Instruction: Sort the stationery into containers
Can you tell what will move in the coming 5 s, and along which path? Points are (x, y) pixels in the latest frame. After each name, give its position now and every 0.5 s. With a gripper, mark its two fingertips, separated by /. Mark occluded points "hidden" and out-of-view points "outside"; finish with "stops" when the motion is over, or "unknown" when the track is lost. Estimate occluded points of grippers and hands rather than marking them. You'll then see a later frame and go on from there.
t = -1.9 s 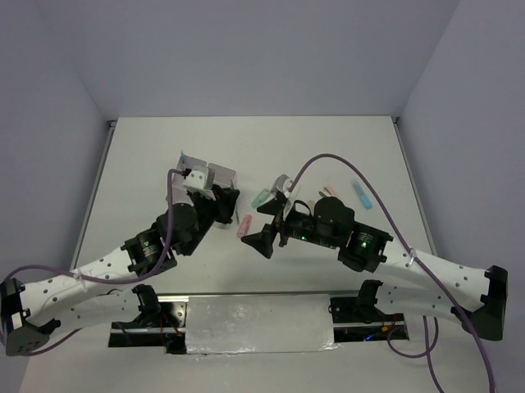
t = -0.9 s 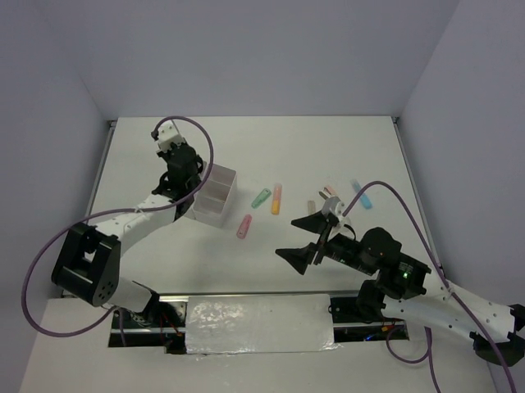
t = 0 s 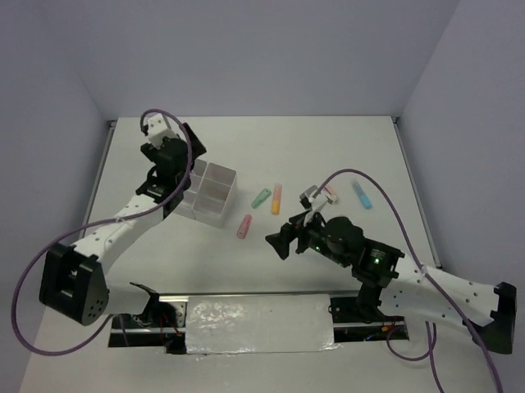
pink translucent case: (244, 227) (244, 227) (244, 227) hidden (250, 234) (254, 228) (248, 222) (199, 190) hidden hidden (188, 187)
robot's left gripper: (168, 148)/(193, 135) (171, 182)/(202, 177) (147, 207)/(179, 203) (148, 207)/(180, 204) (199, 212)/(222, 206) (245, 221)/(259, 217) (250, 212)/(253, 211) (181, 177)/(184, 175) (171, 173)/(174, 170) (174, 177)/(182, 169) (162, 179)/(180, 161)
robot's right gripper: (266, 236)/(288, 219) (258, 218)/(286, 219) (237, 226)/(259, 227) (248, 230)/(254, 230) (247, 243)/(254, 240) (252, 235)/(258, 231) (252, 241)/(274, 226) (276, 236)/(299, 225) (279, 241)/(302, 229) (277, 243)/(301, 232) (271, 221)/(299, 219)

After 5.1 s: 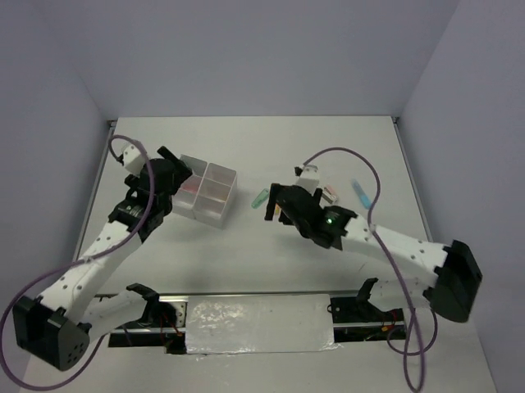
green translucent case: (261, 198) hidden (261, 198) (260, 198) hidden (251, 219) (248, 221) (236, 210) (220, 195) hidden hidden
robot's left gripper: (159, 180)/(181, 162) (147, 197)/(177, 190) (135, 205)/(166, 199) (138, 205)/(170, 200) (139, 205)/(170, 200) (200, 205)/(220, 199) (234, 211)/(249, 206) (247, 211)/(250, 210) (193, 170)/(197, 168) (171, 164)/(174, 162) (166, 172)/(182, 161)
robot's right gripper: (269, 207)/(297, 209) (249, 201)/(271, 207) (256, 197)/(272, 203) (252, 197)/(265, 202) (263, 207)/(269, 209) (253, 225)/(259, 222) (248, 230)/(254, 225) (246, 227)/(252, 222) (265, 222)/(290, 209) (277, 227)/(303, 215) (278, 228)/(303, 217)

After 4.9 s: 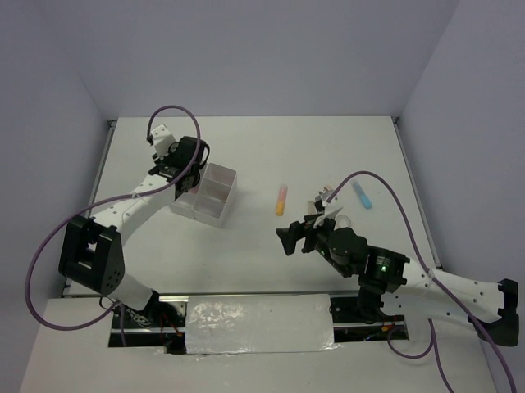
robot's left gripper: (170, 169)/(178, 163) (161, 172)/(184, 157) (160, 190)/(189, 183) (161, 206)/(190, 204) (157, 206)/(187, 203) (135, 212)/(165, 204) (135, 212)/(166, 203) (188, 217)/(215, 223) (170, 215)/(200, 216) (163, 212)/(192, 211) (132, 207)/(163, 199)
robot's right gripper: (277, 229)/(303, 217) (281, 215)/(309, 213) (295, 207)/(307, 208) (309, 212)/(319, 213) (365, 194)/(386, 209) (379, 206)/(397, 225) (379, 196)/(396, 215) (396, 205)/(408, 231) (395, 203)/(409, 228) (338, 174)/(362, 187) (255, 192)/(282, 188)

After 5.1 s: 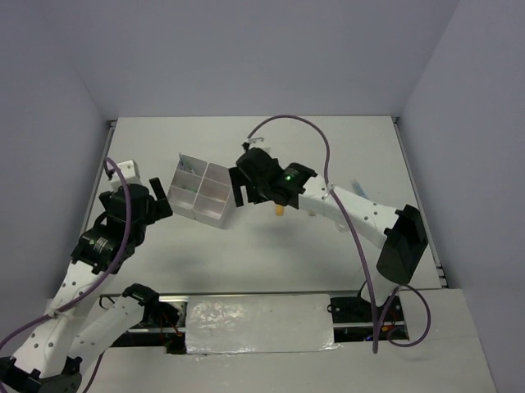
robot's left gripper: (132, 207)/(163, 199) (121, 211)/(152, 199) (124, 209)/(155, 199) (133, 205)/(164, 197) (136, 203)/(168, 196) (108, 212)/(138, 196) stops
robot's right gripper: (240, 197)/(266, 190) (243, 203)/(270, 194) (297, 206)/(315, 206) (305, 214)/(320, 213) (307, 207)/(309, 207) (212, 178)/(216, 176) (193, 190)/(197, 188) (193, 190)/(197, 187) (194, 189)/(197, 187) (207, 186)/(211, 183) (218, 182)/(221, 180)

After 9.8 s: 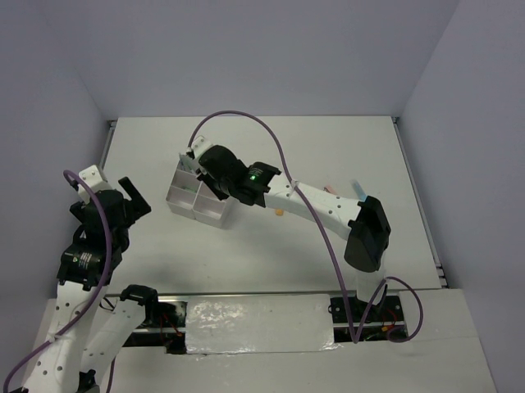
robot's left gripper: (107, 211)/(137, 195) (107, 211)/(137, 195) (107, 211)/(138, 195) (108, 211)/(138, 195) (108, 211)/(138, 195) (110, 210)/(140, 195) (192, 185)/(223, 184) (266, 186)/(292, 192) (268, 185)/(289, 189) (278, 193)/(282, 194) (272, 188)/(278, 188)
robot's right gripper: (215, 187)/(218, 184) (213, 184)/(216, 181) (211, 193)/(213, 190) (209, 196)/(216, 185) (208, 197)/(217, 183) (213, 173)/(236, 153) (322, 181)/(354, 182) (356, 199)/(378, 204) (339, 209)/(360, 211) (332, 209)/(353, 210) (317, 210)/(337, 208)

